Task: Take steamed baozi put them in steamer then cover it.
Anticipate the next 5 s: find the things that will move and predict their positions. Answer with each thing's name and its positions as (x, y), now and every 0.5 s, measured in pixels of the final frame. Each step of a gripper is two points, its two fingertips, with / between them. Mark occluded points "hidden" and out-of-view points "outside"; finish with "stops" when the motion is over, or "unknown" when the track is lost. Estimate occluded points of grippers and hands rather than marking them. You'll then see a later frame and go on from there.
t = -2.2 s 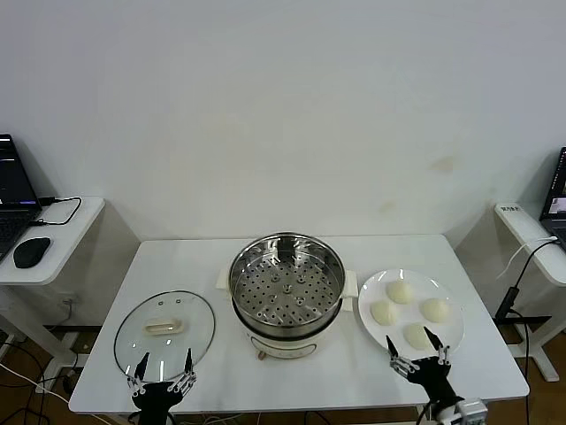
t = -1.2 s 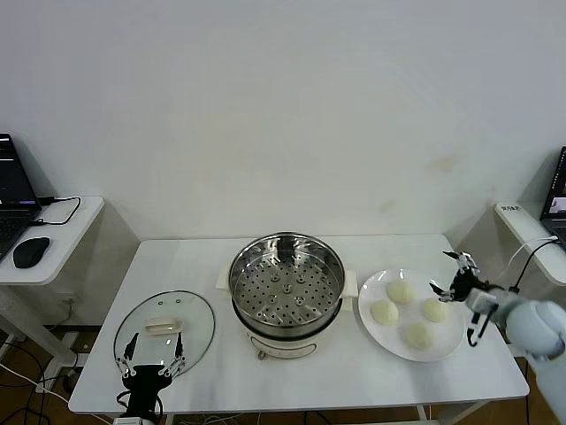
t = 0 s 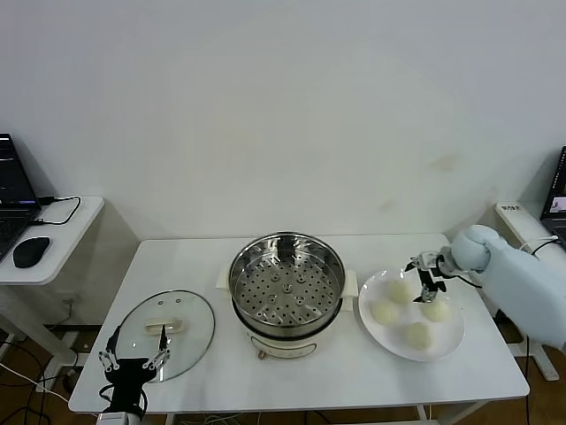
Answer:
white baozi: (401, 291) (400, 291) (399, 290) (385, 281) (349, 260) (314, 239) (289, 245) (283, 254) (281, 256) stops
robot's left gripper: (118, 325)/(162, 324) (115, 324)/(159, 323) (113, 324)/(158, 323) (112, 323)/(157, 322) (110, 321)/(155, 320) (101, 321)/(147, 318) (96, 319)/(143, 316) (96, 320)/(143, 316) (97, 320)/(144, 316) (94, 313)/(142, 310) (99, 308)/(146, 306)
robot's right gripper: (404, 273)/(411, 301) (401, 278)/(408, 304) (400, 282)/(405, 300) (399, 265)/(403, 282) (368, 208)/(374, 227) (300, 220)/(313, 238) (280, 243)/(297, 256) (276, 252)/(294, 262) (271, 247)/(299, 262) (303, 222)/(325, 248) (376, 240)/(389, 273)

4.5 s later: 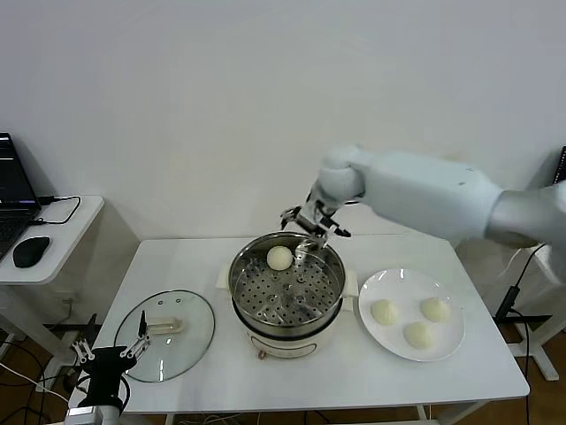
white baozi: (384, 312) (384, 312) (384, 312) (384, 312) (384, 311) (384, 311) (380, 305) (362, 275) (344, 246) (292, 258) (264, 273)
robot's right gripper: (303, 222)/(325, 248) (376, 240)/(389, 273) (401, 278)/(411, 311) (396, 289)/(405, 320) (384, 294)/(392, 324) (383, 300)/(389, 324) (388, 297)/(394, 318) (391, 261)/(396, 283) (339, 229)/(343, 253) (284, 252)/(286, 274) (262, 265)/(263, 287)

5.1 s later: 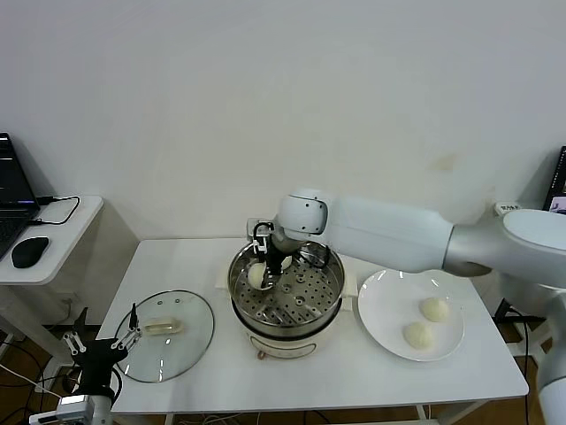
white baozi: (419, 335) (419, 335) (419, 335) (419, 335) (419, 335) (419, 335) (419, 334) (415, 320) (406, 286) (396, 251) (331, 255)
robot's left gripper: (85, 307)/(132, 304) (85, 307)/(133, 303) (89, 307)/(136, 303) (93, 308)/(140, 305) (85, 312)/(133, 308) (80, 315)/(128, 311) (79, 315)/(127, 311) (79, 315)/(127, 311) (79, 313)/(127, 308) (76, 309)/(125, 305) (68, 310)/(118, 305)
robot's right gripper: (260, 266)/(261, 288) (263, 258)/(264, 290) (314, 243)/(323, 276) (399, 271)/(413, 305) (428, 304)/(441, 338) (425, 312)/(435, 345) (418, 318)/(426, 349) (417, 324)/(423, 345) (420, 299)/(425, 320) (386, 232)/(390, 253) (314, 238)/(324, 259)

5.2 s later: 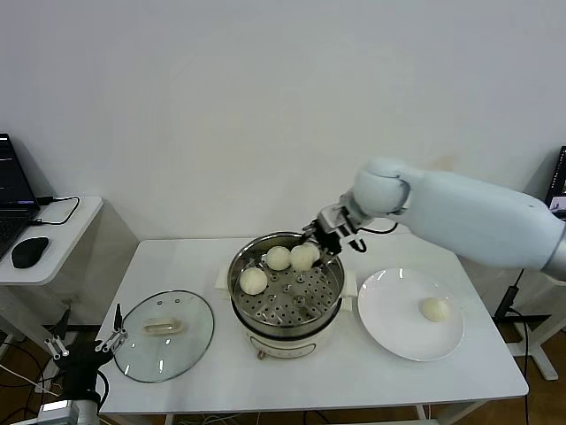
white baozi: (304, 257) (290, 284) (284, 297) (283, 302) stops
white baozi: (435, 309) (435, 309) (435, 309) (435, 309) (435, 309) (435, 309) (435, 309) (435, 309) (435, 309) (435, 308) (432, 296)
robot's right gripper: (297, 251)/(309, 271) (279, 282)/(300, 298) (273, 296)/(297, 308) (275, 273)/(306, 292) (333, 233)/(352, 264) (407, 254)/(419, 287) (438, 282)/(447, 313) (442, 292)/(450, 322) (435, 295)/(442, 323) (436, 298)/(440, 321) (435, 291)/(439, 312)

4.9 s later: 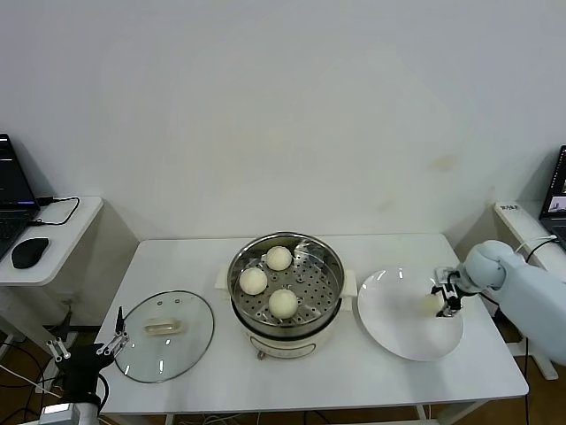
white baozi: (434, 303) (422, 269) (360, 243) (322, 257) (310, 268) (308, 275) stops
robot's left gripper: (69, 312)/(119, 307) (72, 307)/(122, 303) (74, 305)/(124, 300) (69, 304)/(119, 300) (63, 304)/(115, 299) (62, 303)/(113, 298) (67, 304)/(118, 299) (79, 302)/(129, 299) (97, 290)/(143, 297) (138, 308)/(160, 329) (158, 314)/(167, 336)
robot's right gripper: (435, 294)/(439, 315) (419, 257)/(423, 279) (360, 231)/(362, 256) (322, 247)/(321, 271) (316, 259)/(314, 282) (315, 255)/(311, 286) (309, 240)/(300, 273) (319, 221)/(297, 249) (387, 238)/(354, 254) (470, 295)/(430, 296) (504, 324)/(460, 320)

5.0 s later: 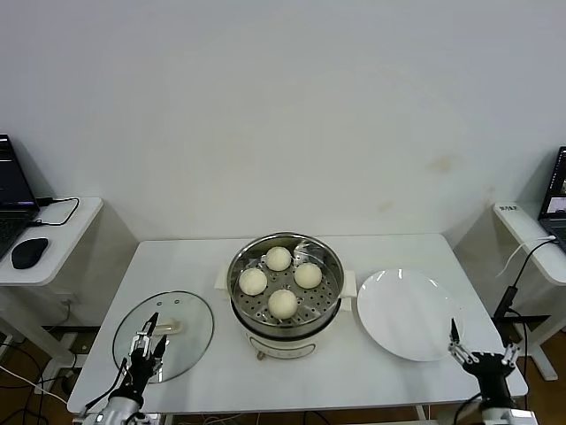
glass lid with cream handle: (164, 336) (163, 334) (163, 333) (162, 332) (151, 327) (132, 303) (176, 283) (218, 271) (254, 271) (270, 275) (286, 280)
robot's left gripper: (158, 314)/(167, 336) (161, 300)/(167, 321) (157, 291)/(163, 312) (157, 300)/(160, 308) (150, 296)/(150, 298) (126, 270)/(127, 272) (159, 239)/(160, 241) (216, 232)/(216, 235) (253, 233)/(253, 235) (279, 234)/(279, 237) (283, 239)/(283, 242)
robot's right gripper: (504, 324)/(460, 320) (518, 339)/(472, 333) (517, 343)/(472, 337) (514, 343)/(469, 337) (511, 341)/(466, 336) (499, 338)/(454, 335) (484, 340)/(441, 339) (471, 343)/(429, 344) (460, 342)/(419, 345) (453, 343)/(413, 347) (451, 345)/(411, 349)

